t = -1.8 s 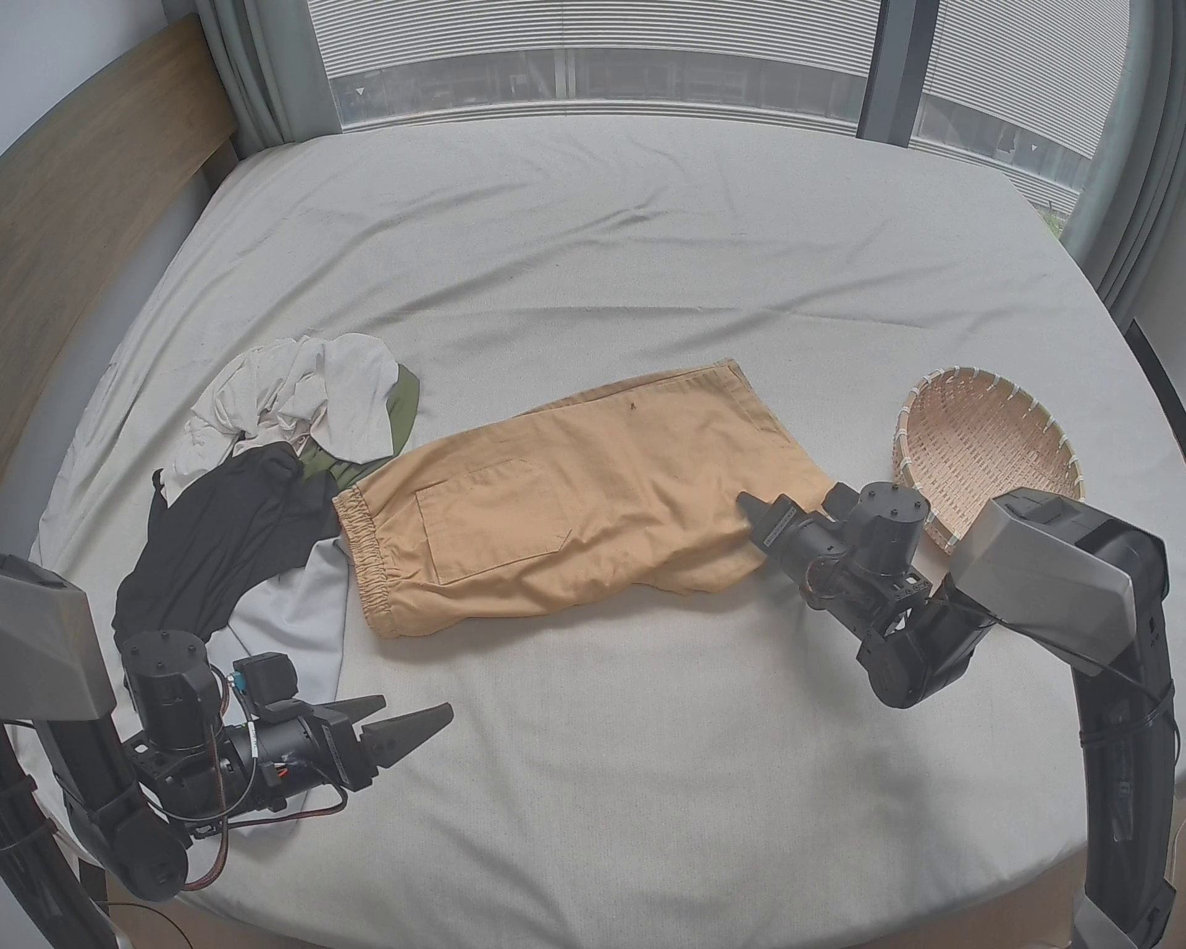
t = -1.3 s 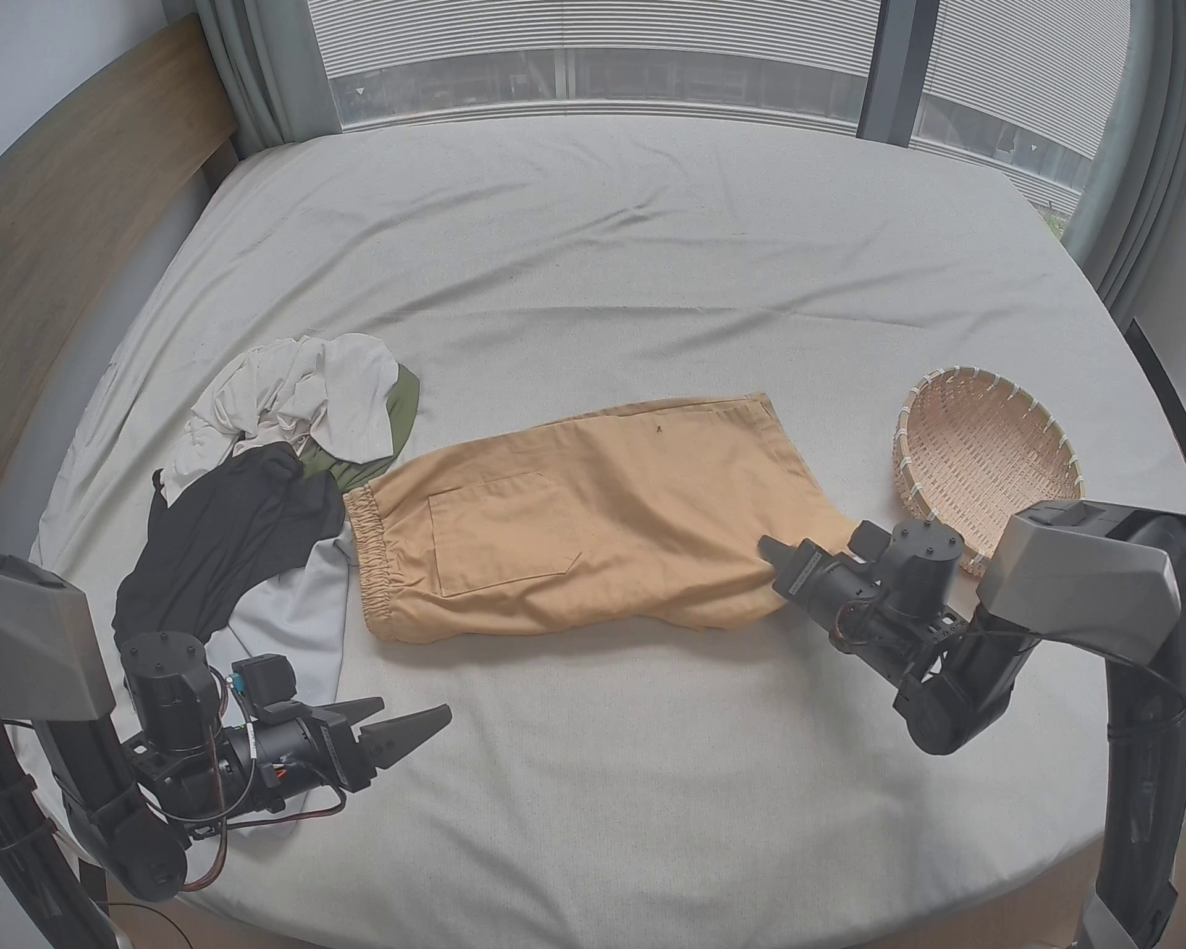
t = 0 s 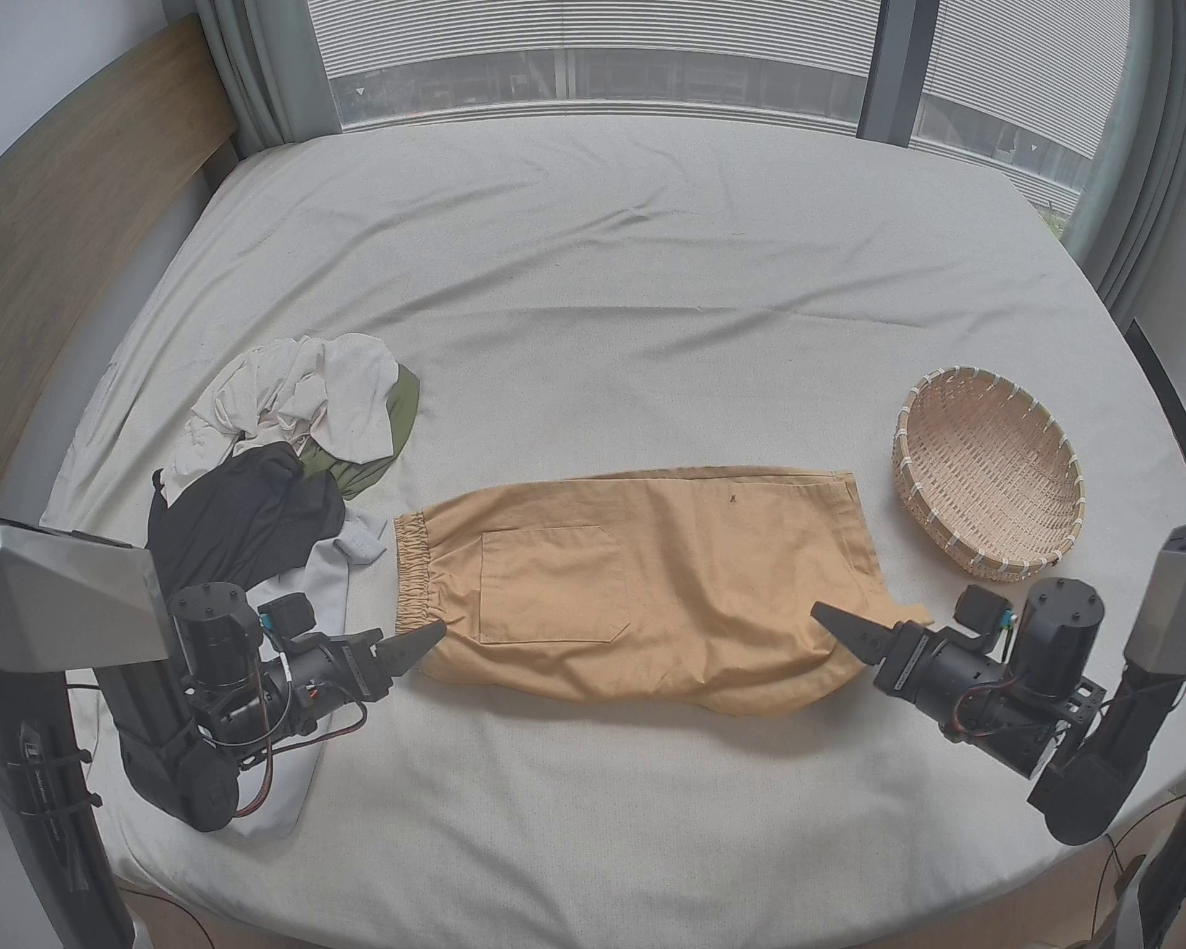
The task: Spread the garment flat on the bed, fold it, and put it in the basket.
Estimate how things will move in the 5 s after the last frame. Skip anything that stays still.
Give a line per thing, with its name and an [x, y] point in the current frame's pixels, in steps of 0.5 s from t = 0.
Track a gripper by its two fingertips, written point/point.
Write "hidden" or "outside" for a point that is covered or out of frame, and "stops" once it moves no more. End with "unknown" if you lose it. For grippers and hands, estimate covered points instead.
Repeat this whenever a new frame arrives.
tan shorts: [647, 589] [652, 593] [655, 595] [637, 601] [581, 615] [594, 611] [639, 608] [673, 607] [678, 610] [683, 613] [689, 618]
robot's left gripper: [383, 628]/[444, 622] [408, 617]/[467, 607] [439, 606]/[490, 590] [425, 606]/[433, 603] [336, 609]/[343, 605] [410, 567]/[417, 564] [554, 532]/[562, 531] [649, 556]/[658, 556] [680, 565]/[690, 565] [682, 577]/[714, 578] [649, 590]/[723, 591]
robot's right gripper: [830, 592]/[883, 617] [887, 530]/[929, 558] [849, 560]/[896, 583] [843, 565]/[892, 588] [823, 560]/[874, 584] [820, 560]/[870, 587] [829, 554]/[876, 586] [835, 551]/[880, 584] [838, 548]/[881, 584] [838, 549]/[881, 586] [841, 558]/[884, 595]

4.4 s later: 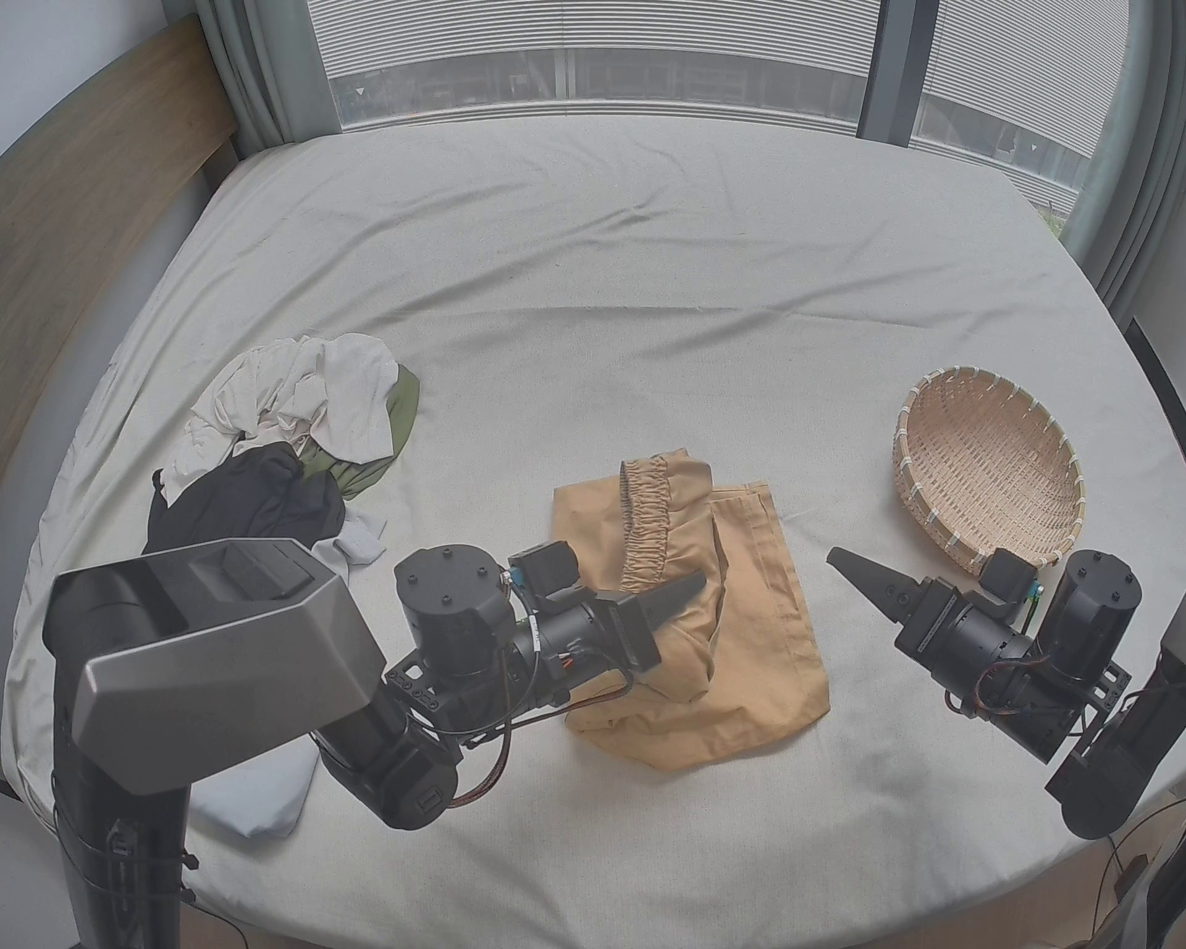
tan shorts: [682, 612] [688, 617] [694, 622] [695, 623] [694, 622] [694, 621] [690, 616] [687, 592] [696, 553] [777, 462] [894, 410]
robot's left gripper: [689, 577]/[703, 577] [657, 586]/[730, 588] [577, 632]/[652, 641] [435, 647]/[506, 659] [408, 661]/[478, 674] [400, 671]/[469, 684] stops
robot's right gripper: [838, 549]/[881, 586] [839, 554]/[883, 591] [834, 612]/[882, 644] [823, 679]/[877, 706] [779, 678]/[836, 704] [710, 659]/[769, 681] [735, 659]/[744, 663] [708, 573]/[717, 575] [720, 502]/[728, 505] [804, 403]/[812, 408] [947, 316]/[955, 322]

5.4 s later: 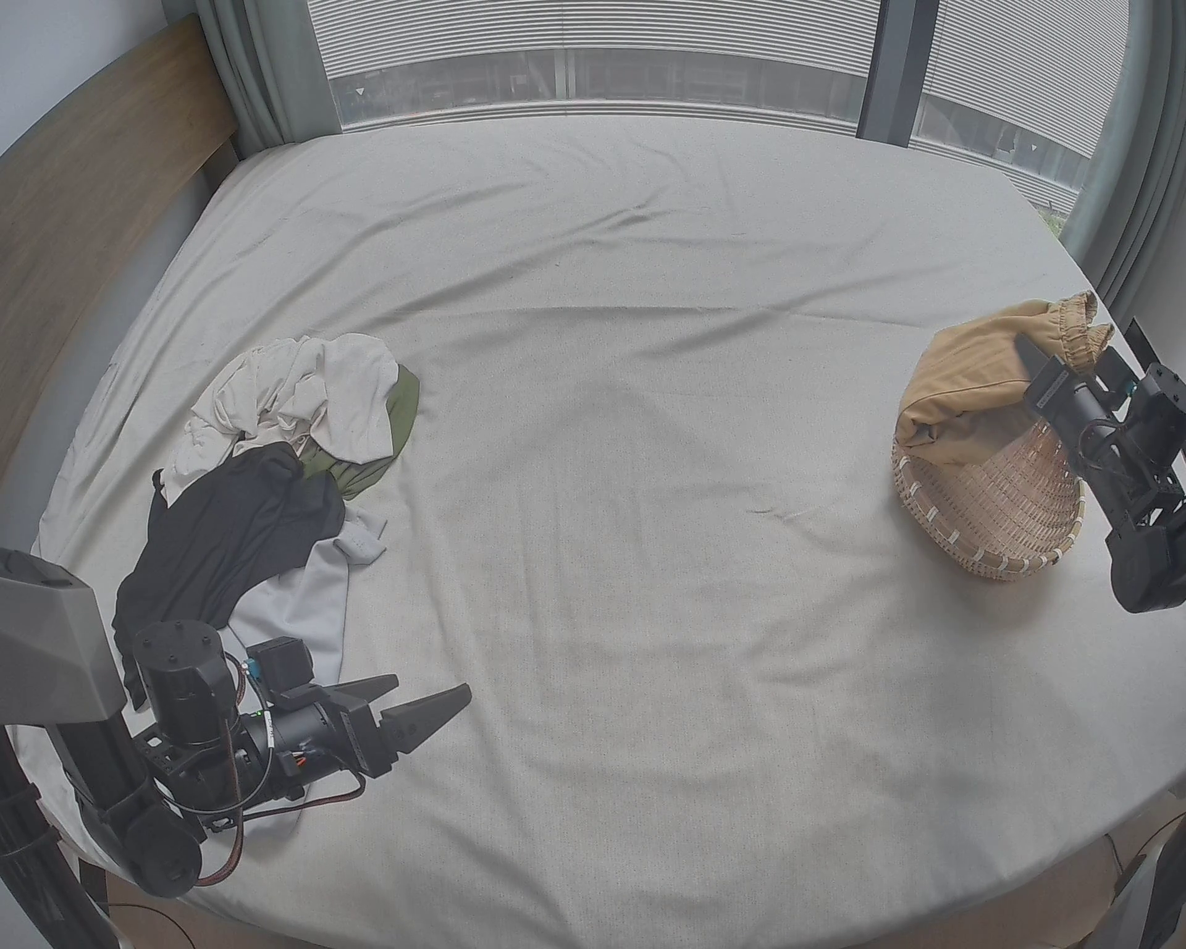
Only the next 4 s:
tan shorts: [991, 378] [988, 443] [984, 454] stops
robot's left gripper: [396, 678]/[466, 692] [396, 676]/[465, 690] [393, 645]/[463, 665] [318, 607]/[383, 641] [242, 715]/[309, 760] [153, 811]/[213, 875] [89, 800]/[168, 870] [34, 782]/[116, 824] [53, 792]/[140, 845]
robot's right gripper: [1026, 339]/[1033, 345] [993, 446]/[1045, 471] [910, 542]/[970, 539] [880, 634]/[943, 598] [1026, 642]/[1069, 610] [1082, 780]/[1124, 732] [1114, 794]/[1175, 750] stops

